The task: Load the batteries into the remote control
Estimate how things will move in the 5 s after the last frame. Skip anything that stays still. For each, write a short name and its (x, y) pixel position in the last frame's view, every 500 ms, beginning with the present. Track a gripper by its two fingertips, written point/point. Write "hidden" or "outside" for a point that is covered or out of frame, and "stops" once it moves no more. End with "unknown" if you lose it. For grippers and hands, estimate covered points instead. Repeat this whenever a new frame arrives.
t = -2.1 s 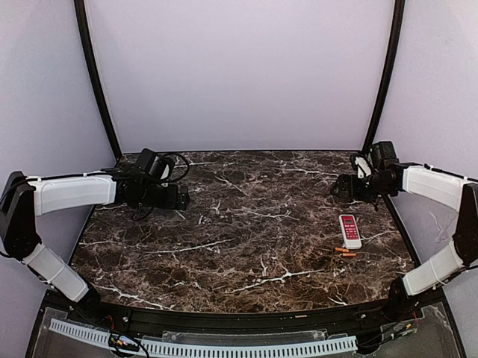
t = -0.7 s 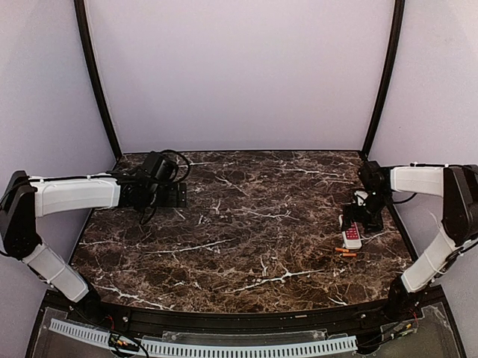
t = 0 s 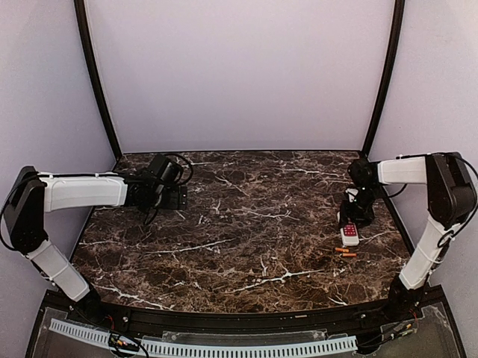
white remote control: (348, 229) (329, 179) (282, 143) (253, 146) (242, 150) (242, 151) (243, 155) (243, 158) (241, 159) (239, 158) (233, 156)
white battery cover: hidden hidden hidden (253, 170) (242, 174) (242, 175) (243, 179) (242, 182) (241, 182) (240, 181) (234, 179)
left gripper: (186, 203)/(186, 193) (191, 200)/(191, 190) (213, 180)/(212, 175) (240, 182)/(232, 173) (249, 178)/(243, 174) (252, 178)/(248, 175) (254, 180)/(250, 177) (253, 181)/(250, 179) (252, 181)/(249, 179) (250, 180)/(248, 177) (245, 178)/(242, 175)
right gripper: (341, 225)/(356, 225) (324, 176)/(338, 176) (279, 141)/(283, 142) (254, 145)/(258, 145) (243, 150)/(247, 149) (247, 151)/(249, 146) (270, 160)/(271, 153) (314, 186)/(319, 182) (333, 217)/(342, 216) (339, 245)/(348, 247) (341, 250)/(348, 254)

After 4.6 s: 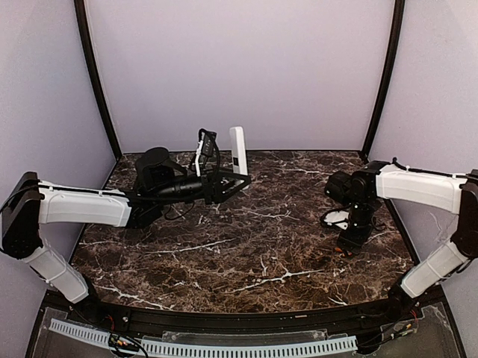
white remote control: (239, 157) (232, 156) (225, 153) (222, 149) (220, 147) (220, 147) (218, 146) (216, 145) (210, 143) (197, 139) (200, 142)
white battery cover: (240, 181) (233, 179) (227, 176) (224, 173) (223, 171) (223, 171) (221, 170) (219, 169) (213, 167) (201, 162) (202, 165)
orange battery: (349, 254) hidden hidden (349, 254) (349, 254) (349, 256) (336, 253) (322, 250) (297, 247) (257, 243) (256, 246)
left gripper: (250, 180)/(247, 177) (244, 177)/(241, 174) (238, 175)/(235, 172) (235, 172)/(232, 169) (233, 170)/(230, 167) (233, 170)/(230, 167) (231, 169)/(228, 166) (230, 167)/(227, 165) (224, 164)/(221, 162) (211, 160)/(208, 158) (213, 163)/(210, 160)
right gripper: (340, 251)/(349, 253) (341, 250)/(348, 254) (340, 249)/(346, 255) (337, 249)/(343, 255) (338, 250)/(343, 256) (340, 252)/(344, 257) (326, 249)/(330, 254) (311, 245)/(316, 251) (285, 242)/(290, 247) (246, 239)/(251, 244) (245, 238)/(250, 244)

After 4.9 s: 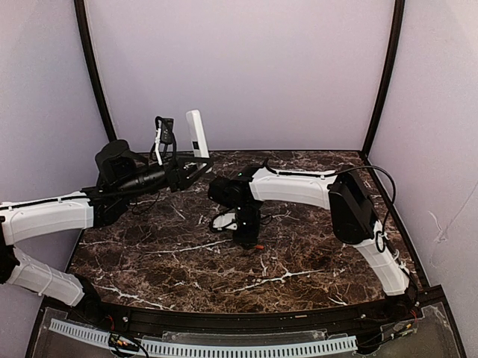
white remote control: (199, 142) (207, 147) (215, 153) (223, 159) (236, 163) (239, 162) (243, 162) (251, 162) (257, 161) (262, 160) (263, 159)
white battery cover: (202, 164) (208, 169) (214, 173) (220, 178) (232, 182) (235, 182) (238, 181) (244, 180) (248, 180) (252, 180) (253, 178)
left gripper: (212, 162)/(209, 160) (219, 168)/(215, 166) (225, 175)/(221, 171) (232, 181)/(227, 177) (244, 186)/(238, 182) (247, 185)/(241, 181) (249, 186)/(243, 182) (253, 189)/(246, 183) (253, 186)/(248, 181) (255, 183)/(250, 179) (257, 180)/(253, 177)
right gripper: (244, 242)/(249, 248) (251, 215)/(251, 217) (258, 189)/(252, 186) (265, 162)/(254, 155) (240, 147)/(242, 146) (235, 148)/(239, 146) (241, 150)/(246, 148) (255, 150)/(259, 149) (261, 149)/(265, 148) (267, 148)/(270, 148) (267, 147)/(271, 146)

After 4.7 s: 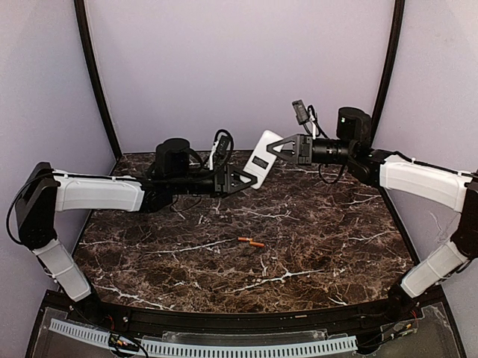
white remote control: (262, 160) (263, 158) (264, 156) (265, 156) (267, 156) (267, 155) (268, 153) (269, 152) (270, 151) (269, 153) (267, 156)
white battery cover: (252, 179) (253, 178) (254, 176) (255, 176) (257, 176) (257, 175) (258, 174) (259, 172) (259, 171) (259, 174) (258, 177)
left gripper: (257, 181)/(252, 177) (257, 179)/(253, 176) (258, 178)/(254, 175) (258, 177)/(254, 175) (258, 178)/(254, 175) (257, 177)/(254, 175) (258, 175)/(255, 173) (258, 175)/(255, 173) (258, 175)/(255, 173) (260, 167)/(256, 166) (259, 172)/(256, 170)
right gripper: (267, 148)/(270, 147) (268, 146)/(271, 145) (269, 144)/(273, 144) (270, 143)/(274, 143) (272, 144)/(276, 143) (272, 143)/(276, 142) (273, 142)/(277, 141) (274, 140)/(278, 140) (275, 139)/(279, 138) (274, 142)/(278, 141) (273, 144)/(276, 144)

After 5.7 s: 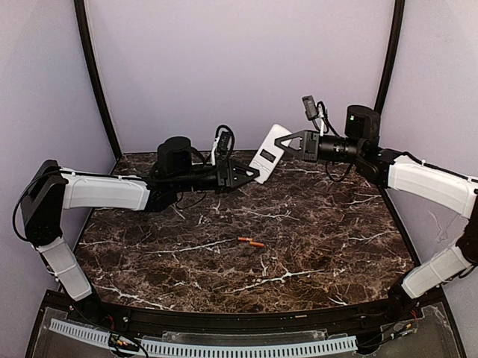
white remote control: (269, 154) (271, 154) (283, 155) (296, 156) (295, 161) (293, 164) (292, 167) (280, 182) (267, 193) (265, 197) (266, 208)
white battery cover: (259, 175) (259, 175) (245, 181) (227, 191) (217, 215) (216, 227) (212, 232) stops
left gripper: (260, 173)/(256, 171) (258, 175)/(255, 173) (245, 182)/(242, 179) (229, 193)/(227, 189) (219, 215)/(216, 212) (216, 224)/(214, 221) (203, 219)/(205, 214) (228, 198)/(226, 193) (254, 202)/(250, 198) (259, 202)/(255, 199) (258, 211)/(255, 208)
right gripper: (275, 142)/(279, 141) (276, 143)/(280, 142) (288, 144)/(292, 143) (302, 145)/(305, 145) (300, 151)/(304, 150) (299, 153)/(302, 152) (297, 156)/(301, 155) (285, 170)/(288, 169) (271, 180)/(274, 179) (267, 183)/(271, 182) (271, 194)/(274, 193)

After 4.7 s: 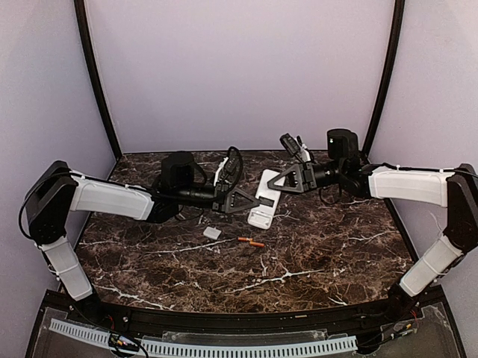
white remote control: (266, 199) (265, 215) (263, 226) (281, 212) (300, 203) (309, 203) (311, 205) (310, 206) (310, 207) (311, 207) (315, 204)
left gripper: (260, 204)/(256, 201) (257, 218)/(254, 214) (255, 228)/(252, 224) (242, 215)/(243, 211) (245, 233)/(248, 228) (249, 246)/(252, 240) (246, 244)/(249, 238) (239, 241)/(242, 236) (238, 241)/(241, 236) (242, 243)/(245, 238) (250, 247)/(253, 241)
right gripper: (267, 184)/(271, 183) (273, 203)/(277, 201) (271, 214)/(275, 212) (291, 202)/(294, 201) (310, 195)/(313, 194) (319, 196)/(322, 195) (321, 197)/(325, 197) (320, 199)/(324, 198) (320, 200)/(323, 199) (321, 199)/(324, 199) (325, 197)/(329, 196)

